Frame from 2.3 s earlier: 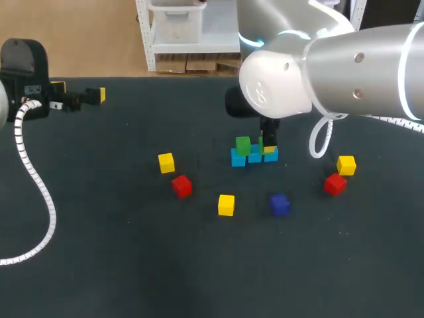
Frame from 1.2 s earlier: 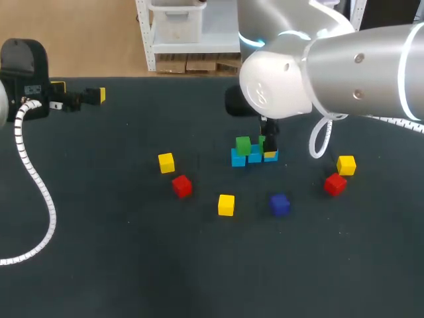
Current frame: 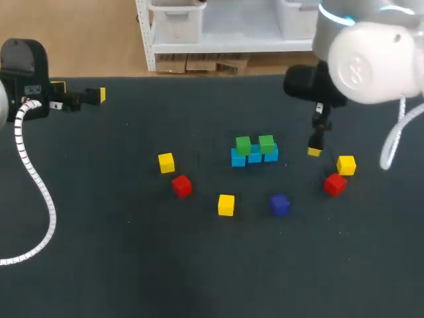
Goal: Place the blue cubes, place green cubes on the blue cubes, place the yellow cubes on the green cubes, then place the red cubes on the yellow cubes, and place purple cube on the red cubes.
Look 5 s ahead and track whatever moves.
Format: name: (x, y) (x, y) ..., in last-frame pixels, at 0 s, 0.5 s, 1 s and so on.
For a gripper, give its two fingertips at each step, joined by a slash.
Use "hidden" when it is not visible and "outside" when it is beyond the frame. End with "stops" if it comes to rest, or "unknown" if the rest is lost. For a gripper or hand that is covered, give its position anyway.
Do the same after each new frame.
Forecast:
robot's left gripper: (63, 89)/(101, 95) (64, 89)/(101, 95) (63, 89)/(101, 95) (63, 89)/(101, 95) (64, 89)/(101, 95) (63, 89)/(101, 95) (63, 89)/(101, 95) (63, 89)/(101, 95) (63, 89)/(101, 95) (70, 73)/(108, 88) (124, 86)/(154, 120)
robot's right gripper: (315, 154)/(321, 127) (327, 164)/(336, 136) (338, 166)/(354, 142) (343, 164)/(347, 137) (358, 164)/(357, 137) (345, 137)/(356, 112) (345, 96)/(363, 69) (350, 62)/(375, 38) stops

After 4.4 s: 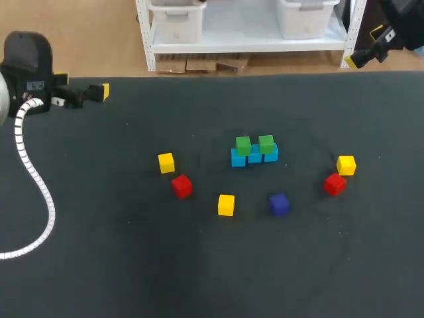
yellow cube: (226, 205) (226, 205) (226, 205) (226, 205) (226, 205) (226, 205) (226, 205) (226, 205) (231, 191) (238, 160) (243, 142)
robot's left gripper: (66, 80)/(104, 91) (108, 78)/(141, 109) (171, 129)/(186, 172) (203, 162)/(198, 206) (218, 170)/(211, 208) (227, 181)/(219, 216) (226, 183)/(220, 218) (228, 191)/(226, 215) (228, 190)/(227, 202) (238, 151)/(237, 163) (254, 127)/(252, 139)

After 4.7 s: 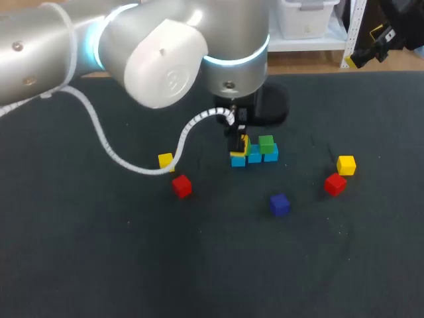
yellow cube: (240, 145) (245, 139) (251, 134) (256, 129) (255, 129) (254, 132) (255, 134) stops
robot's left gripper: (241, 138)/(239, 150) (257, 123)/(257, 135) (256, 119)/(256, 130) (256, 123)/(257, 133) (256, 122)/(258, 132) (254, 126)/(256, 136) (254, 128)/(257, 138) (255, 128)/(258, 138) stops

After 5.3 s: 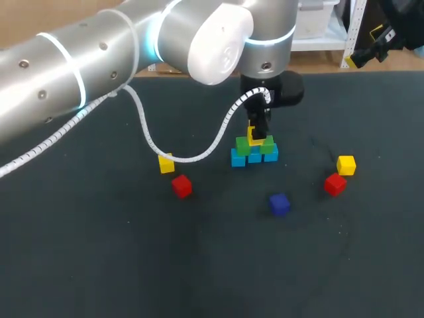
robot's left gripper: (255, 128)/(258, 140) (255, 129)/(257, 139) (254, 129)/(256, 139) (254, 128)/(256, 141) (254, 116)/(259, 146) (237, 101)/(246, 131) (228, 105)/(232, 138) (247, 115)/(249, 146) (253, 118)/(254, 147) (252, 121)/(255, 148) (253, 125)/(255, 144)

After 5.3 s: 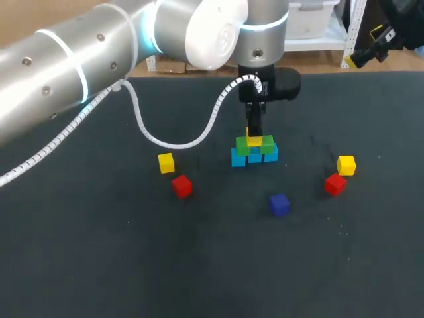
robot's left gripper: (254, 127)/(255, 140) (255, 127)/(256, 137) (256, 127)/(256, 136) (256, 127)/(257, 136) (257, 126)/(258, 138) (257, 122)/(260, 142) (253, 117)/(256, 144) (253, 121)/(255, 143) (254, 126)/(255, 139) stops

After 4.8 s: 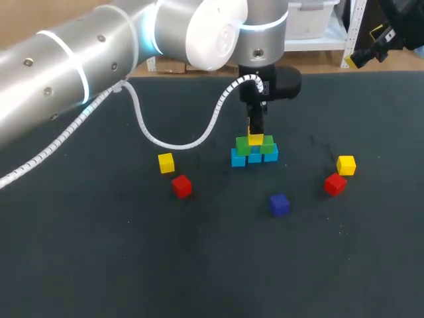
yellow cube: (166, 163) (166, 163) (166, 163) (166, 163) (166, 163) (166, 163) (166, 163) (166, 163) (168, 151) (187, 134) (215, 122)
robot's left gripper: (255, 128)/(256, 137) (255, 126)/(257, 139) (252, 116)/(256, 141) (220, 98)/(231, 124) (176, 118)/(191, 146) (154, 124)/(162, 154) (163, 139)/(165, 169) (164, 148)/(168, 174) (164, 151)/(166, 160) (181, 109)/(182, 120) (216, 110)/(216, 121)

